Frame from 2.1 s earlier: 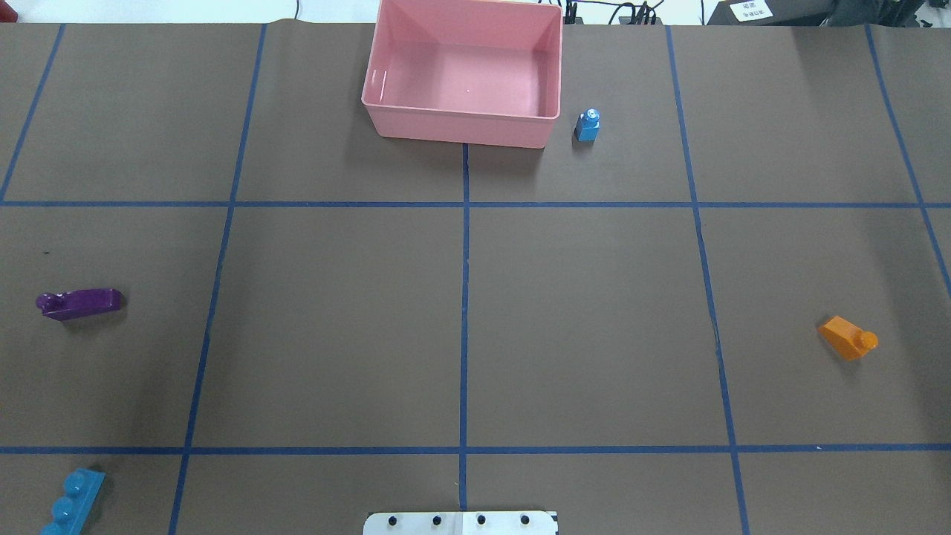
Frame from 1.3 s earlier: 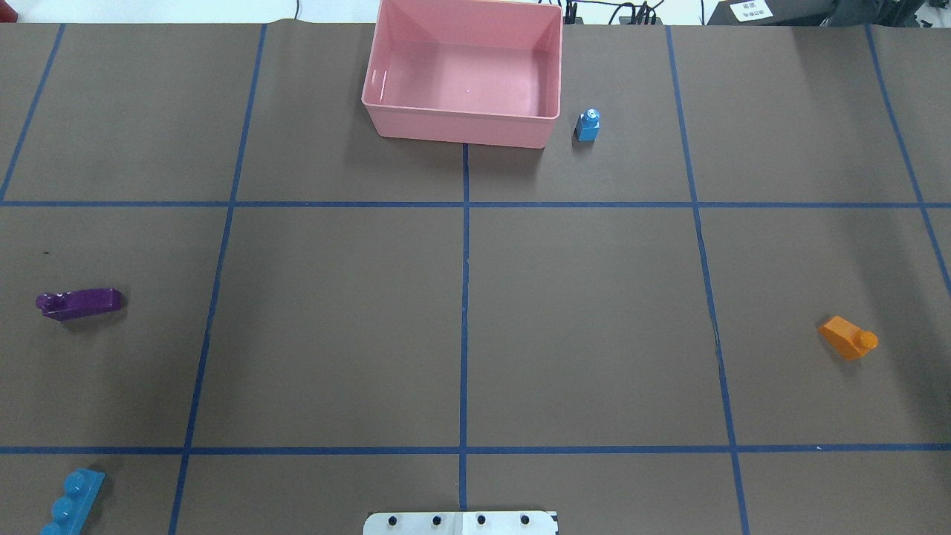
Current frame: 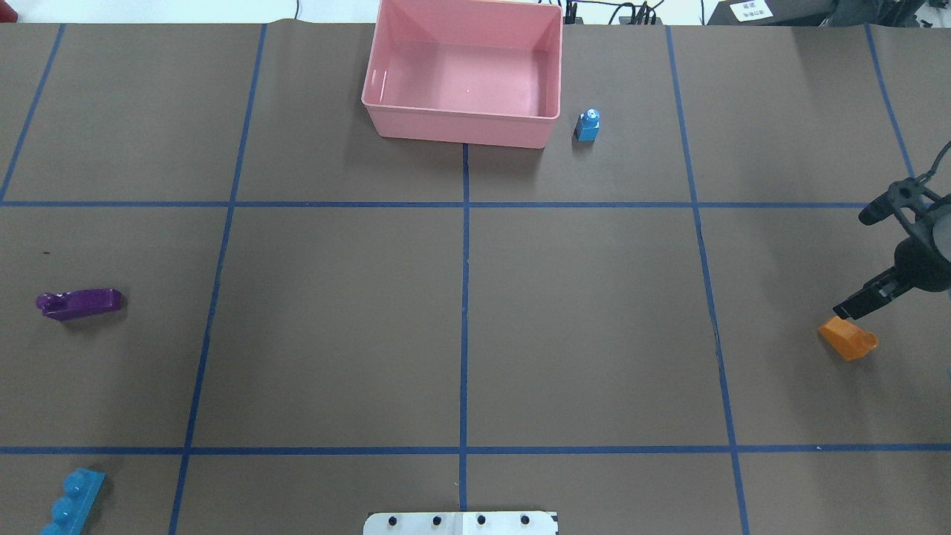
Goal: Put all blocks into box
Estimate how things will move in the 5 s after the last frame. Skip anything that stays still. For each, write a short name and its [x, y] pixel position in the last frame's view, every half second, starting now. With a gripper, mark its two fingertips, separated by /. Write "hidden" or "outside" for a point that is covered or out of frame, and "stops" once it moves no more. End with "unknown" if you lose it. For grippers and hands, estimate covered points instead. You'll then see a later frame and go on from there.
orange block: [848, 337] [848, 337] [851, 325] [858, 280] [865, 235] [843, 173] [788, 96] [737, 36] [653, 22] [594, 15] [549, 9]
robot's left gripper: outside outside outside outside outside [12, 241]/[35, 283] [42, 274]/[59, 318] [42, 272]/[60, 317] [50, 281]/[66, 325] [62, 298]/[76, 342] [69, 309]/[78, 334]
robot's right gripper: [838, 310]/[877, 283] [831, 347]/[866, 319] [848, 358]/[867, 344] [880, 336]/[895, 326] [887, 276]/[903, 269] [835, 199]/[852, 197] [776, 121]/[795, 125] [723, 59]/[742, 67] [635, 45]/[656, 52] [568, 15]/[590, 22] [524, 1]/[547, 7]

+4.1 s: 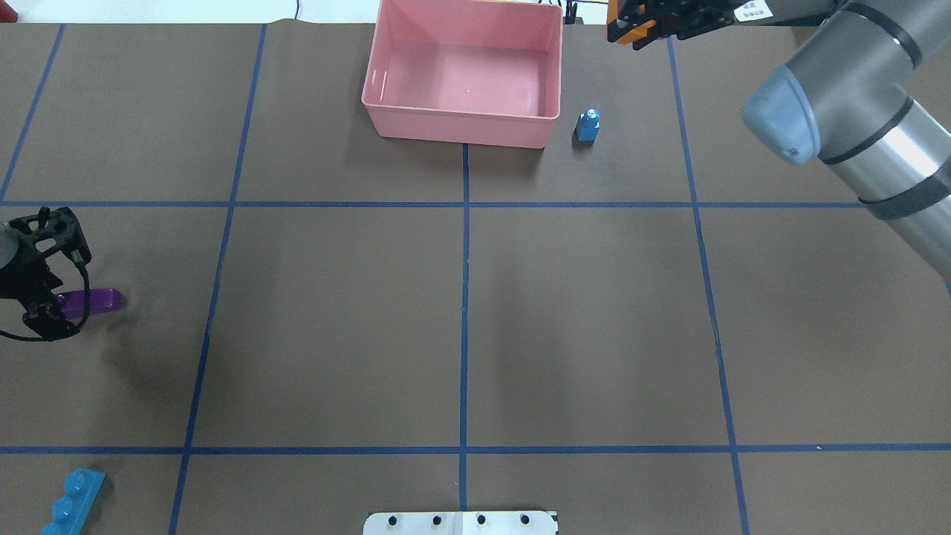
orange block: [627, 19] [581, 13] [536, 7] [495, 5] [484, 28] [473, 84] [471, 92] stops
purple block: [82, 303] [90, 306] [97, 308] [103, 305] [100, 263] [122, 199] [174, 139] [242, 78] [315, 16] [392, 19] [429, 28]
robot's left gripper: [56, 287]/[71, 331] [63, 300]/[76, 342] [73, 314]/[80, 330] [87, 311]/[95, 326] [84, 269]/[94, 282] [106, 216]/[120, 224] [171, 157]/[188, 158] [226, 96]/[246, 93] [314, 25]/[333, 19] [414, 23]/[433, 18] [417, 37]/[436, 34]
robot's right gripper: [612, 37]/[633, 44] [551, 10]/[573, 16] [514, 0]/[537, 6] [477, 9]/[499, 12] [467, 44]/[486, 44] [458, 53]/[490, 54] [452, 26]/[510, 27] [518, 22]/[577, 17] [579, 30]/[635, 18] [603, 52]/[653, 38] [606, 62]/[652, 48]

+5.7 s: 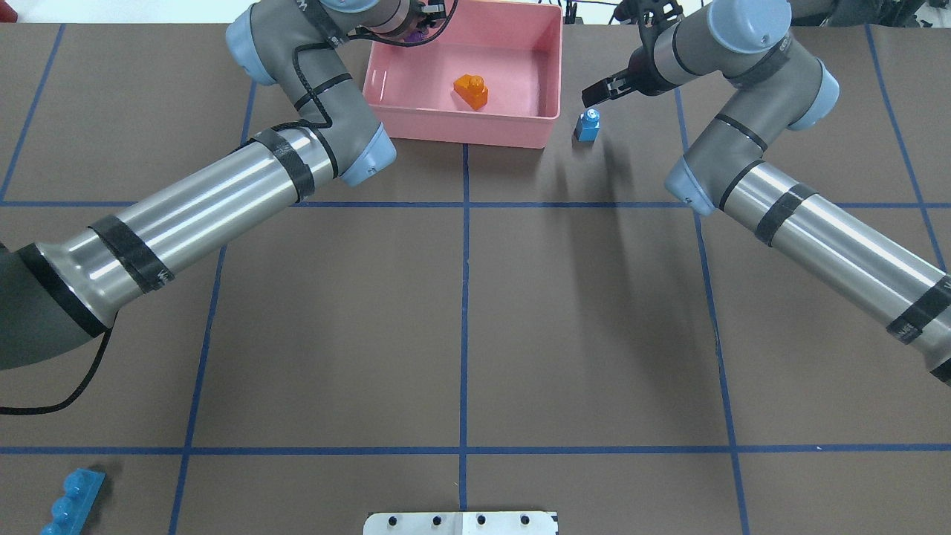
purple block: [422, 27] [420, 73] stops
small blue block: [588, 126] [588, 126] [588, 126] [588, 126] [587, 126] [588, 123] [593, 103] [601, 65] [574, 51] [522, 53] [505, 75]
robot's left gripper: [403, 33]/[422, 30] [398, 26]/[432, 19] [396, 19]/[448, 7] [405, 8]/outside outside outside [225, 56]/[293, 47] [128, 149]/[196, 146] [63, 208]/[131, 219] [27, 311]/[93, 327] outside/[20, 410]
robot's right gripper: [585, 101]/[626, 85] [571, 116]/[612, 100] [571, 125]/[610, 109] [564, 123]/[602, 107] [566, 122]/[596, 110] [572, 117]/[586, 112] [578, 95]/[594, 90] [599, 54]/[616, 51] [551, 23]/[570, 20] [502, 41]/[521, 36] [483, 59]/[507, 54]

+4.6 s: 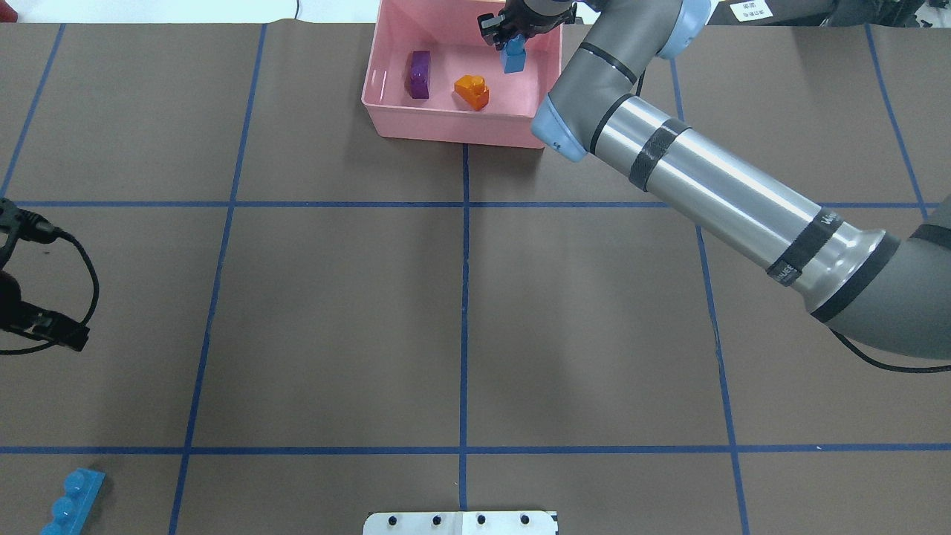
small blue block: [514, 53] [503, 79] [492, 104] [489, 111] stops
long blue block: [70, 508] [70, 508] [70, 508] [70, 508] [70, 508] [85, 509] [104, 498] [134, 449] [187, 367] [237, 295] [284, 237]
robot's left gripper: [16, 323]/[81, 341] outside/[18, 418] [10, 464]/[69, 485] [31, 498]/[89, 518] [42, 505]/[93, 524] [66, 514]/[85, 521] [89, 507]/[108, 512] [123, 442]/[142, 445] [177, 354]/[194, 355] [232, 291]/[248, 288] [266, 239]/[282, 233]
robot's right gripper: [498, 45]/[517, 41] [479, 59]/[508, 53] [461, 40]/[513, 31] [474, 37]/[531, 29] [525, 30]/[583, 26] [596, 15]/[652, 14] [716, 35]/[769, 33] [809, 85]/[861, 81] [893, 183]/[947, 181] outside outside

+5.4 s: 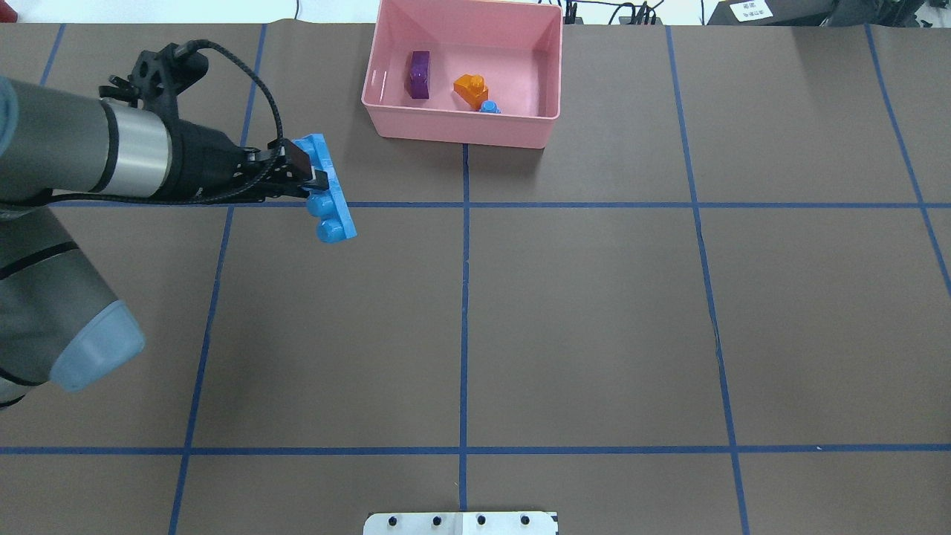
long blue block: [324, 187] [376, 145] [409, 111] [439, 80] [467, 53] [490, 38] [498, 31] [469, 36] [448, 72] [443, 83] [443, 83]
robot's left gripper: [308, 190]/[324, 183] [362, 143]/[379, 134] [390, 114]/[407, 104] [414, 82]/[432, 72] [444, 54]/[462, 44] [477, 27]/[496, 16] [483, 22]/[501, 11] [452, 30]/[468, 21] [430, 36]/[462, 18] [436, 33]/[486, 1] [360, 80]/[413, 47]

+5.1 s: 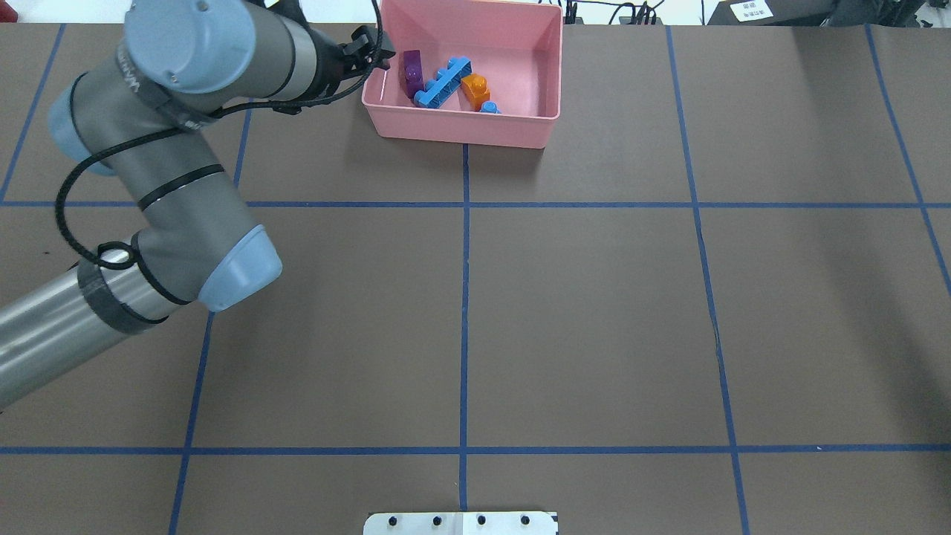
green block: hidden hidden hidden [610, 5] [545, 16] [502, 41] [495, 56] stops
robot's left gripper: [325, 95]/[379, 64] [219, 110]/[277, 93] [137, 117]/[200, 112] [64, 109]/[133, 114] outside/[55, 138] outside outside outside outside outside outside
robot's right gripper: outside outside outside outside [518, 12]/[540, 9] [484, 10]/[512, 8] outside [536, 1]/outside [721, 60]/[776, 48] [842, 142]/[897, 134] [929, 190]/outside

